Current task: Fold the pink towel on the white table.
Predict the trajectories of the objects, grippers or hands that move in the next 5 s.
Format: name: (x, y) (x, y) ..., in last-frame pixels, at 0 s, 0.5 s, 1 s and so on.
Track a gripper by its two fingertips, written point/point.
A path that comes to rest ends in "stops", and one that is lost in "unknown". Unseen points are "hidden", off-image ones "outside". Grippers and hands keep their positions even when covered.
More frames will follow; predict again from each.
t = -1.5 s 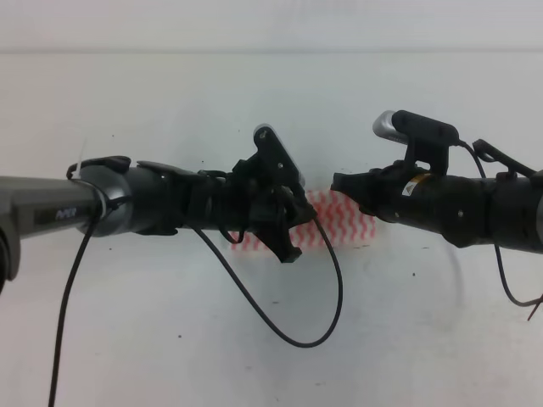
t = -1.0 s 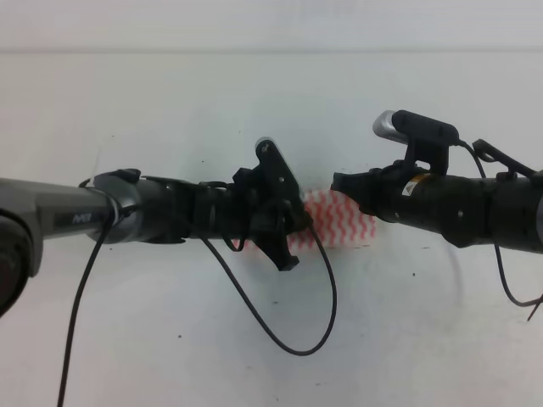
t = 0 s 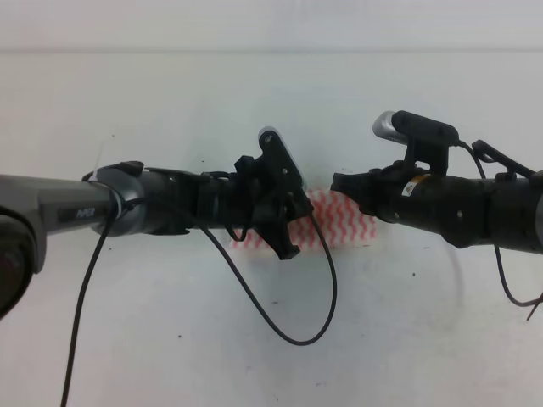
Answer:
robot's left gripper: (309, 211)/(309, 211) (308, 208)/(308, 209) (305, 197)/(305, 197) (286, 147)/(286, 147) (291, 194)/(291, 194) (286, 225)/(286, 225) (285, 215)/(285, 215) (282, 211)/(282, 211) (275, 232)/(275, 232) (272, 215)/(272, 215) (269, 202)/(269, 202)
robot's right gripper: (356, 195)/(356, 195) (347, 184)/(365, 189) (351, 172)/(380, 181) (368, 184)/(374, 185) (370, 191)/(371, 191) (370, 194)/(370, 194) (365, 198)/(365, 198) (348, 222)/(348, 222) (356, 237)/(356, 237) (362, 229)/(362, 229) (339, 217)/(339, 217)

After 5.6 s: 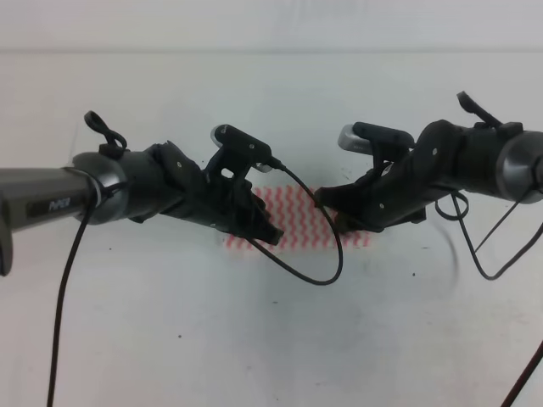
pink zigzag towel: (297, 218) (300, 228) (302, 232) (303, 234) (303, 234) (303, 234) (303, 234) (303, 234) (305, 232) (306, 234) (308, 236)
robot's left gripper: (266, 222)/(266, 222) (272, 236)/(273, 237) (275, 226)/(275, 227) (277, 201)/(277, 201) (277, 204)/(277, 204) (280, 204)/(280, 204) (280, 222)/(280, 222) (279, 226)/(279, 226) (279, 235)/(279, 235) (282, 241)/(282, 241) (283, 239)/(283, 239)
robot's right gripper: (336, 227)/(336, 227) (336, 237)/(336, 237) (345, 225)/(345, 225) (345, 220)/(361, 223) (346, 218)/(394, 226) (343, 215)/(390, 225) (339, 215)/(385, 226) (338, 220)/(384, 232) (338, 221)/(383, 233) (339, 227)/(382, 238) (340, 230)/(380, 241)

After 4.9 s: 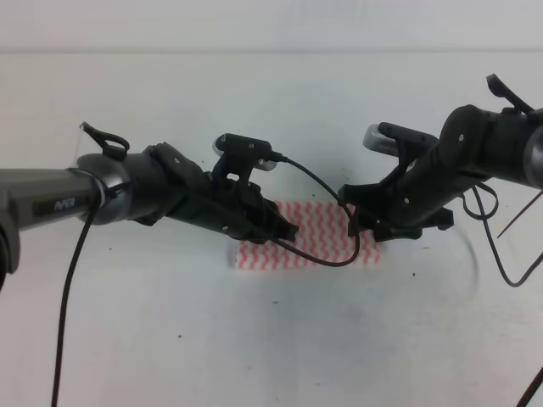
pink zigzag towel: (308, 236) (308, 236) (307, 236) (304, 234) (300, 232) (294, 236) (294, 236) (294, 237) (294, 237) (290, 236) (286, 236)
robot's left gripper: (283, 239)/(283, 239) (284, 242)/(284, 242) (284, 242)/(284, 242) (284, 244)/(284, 244) (284, 241)/(284, 241) (280, 221)/(281, 221) (270, 247)/(270, 247) (257, 256)/(257, 256) (249, 242)/(249, 242) (248, 248)/(248, 248) (253, 246)/(253, 246)
robot's right gripper: (340, 230)/(380, 241) (340, 231)/(377, 241) (351, 238)/(367, 242) (355, 225)/(355, 225) (333, 204)/(333, 204) (324, 204)/(325, 204) (325, 204)/(325, 204) (325, 204)/(326, 204) (325, 204)/(325, 204) (311, 210)/(311, 210) (295, 207)/(295, 207)

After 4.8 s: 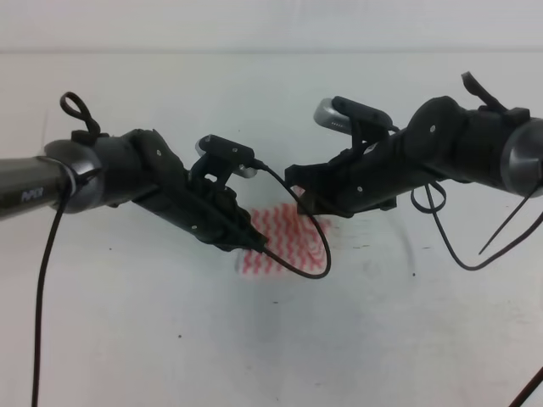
pink zigzag towel: (287, 236) (284, 237) (282, 237) stops
robot's left gripper: (250, 247)/(251, 247) (254, 245)/(254, 245) (253, 244)/(253, 244) (238, 238)/(238, 238) (250, 244)/(250, 245) (246, 250)/(247, 250) (255, 248)/(256, 248) (250, 253)/(250, 254) (254, 260)/(254, 260) stops
robot's right gripper: (300, 209)/(300, 209) (287, 206)/(288, 206) (284, 204)/(284, 204) (283, 204)/(284, 204) (283, 203)/(284, 203) (282, 202)/(283, 202) (281, 202)/(281, 202) (281, 202)/(281, 203) (277, 204)/(277, 205) (272, 204)/(272, 204) (272, 206)/(272, 206)

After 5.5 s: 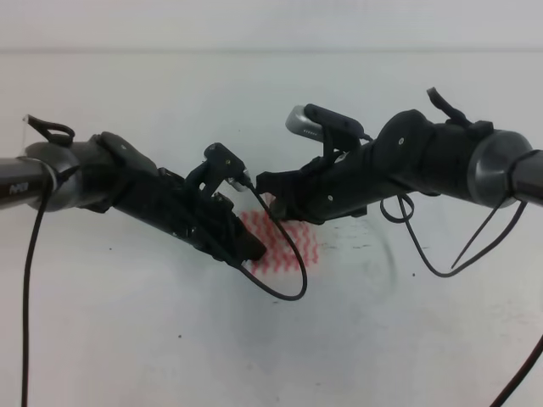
robot's left gripper: (257, 261)/(257, 261) (258, 259)/(259, 259) (259, 256)/(259, 256) (255, 256)/(255, 256) (255, 256)/(255, 256) (255, 255)/(255, 255) (248, 253)/(249, 253) (243, 254)/(243, 254) (248, 249)/(248, 249) (252, 244)/(252, 244) (251, 243)/(251, 243)
robot's right gripper: (271, 210)/(271, 211) (268, 212)/(268, 212) (268, 212)/(268, 212) (268, 213)/(269, 213) (268, 215)/(269, 215) (268, 214)/(269, 215) (269, 214)/(269, 214) (267, 215)/(270, 215) (255, 215)/(278, 221) (256, 218)/(280, 223) (270, 235)/(277, 236)

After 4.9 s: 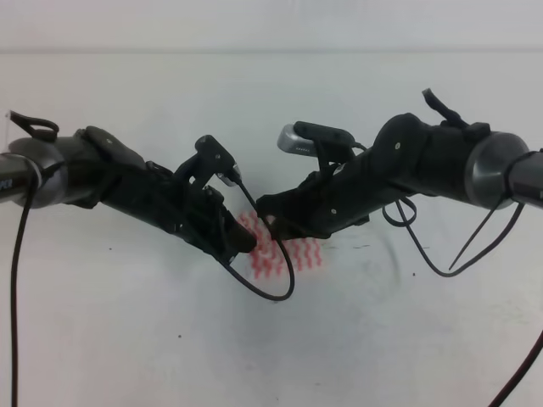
robot's left gripper: (251, 243)/(251, 243) (251, 242)/(251, 242) (250, 232)/(250, 232) (243, 200)/(243, 200) (251, 210)/(251, 211) (261, 228)/(261, 228) (258, 233)/(258, 233) (266, 248)/(266, 248) (277, 241)/(277, 241) (292, 250)/(292, 250) (295, 207)/(295, 207)
robot's right gripper: (269, 231)/(278, 232) (267, 249)/(270, 249) (261, 256)/(262, 256) (261, 261)/(262, 262) (281, 237)/(281, 237) (314, 206)/(314, 206) (315, 204)/(315, 204) (315, 201)/(315, 201) (314, 200)/(314, 200) (315, 197)/(315, 197) (315, 195)/(315, 195)

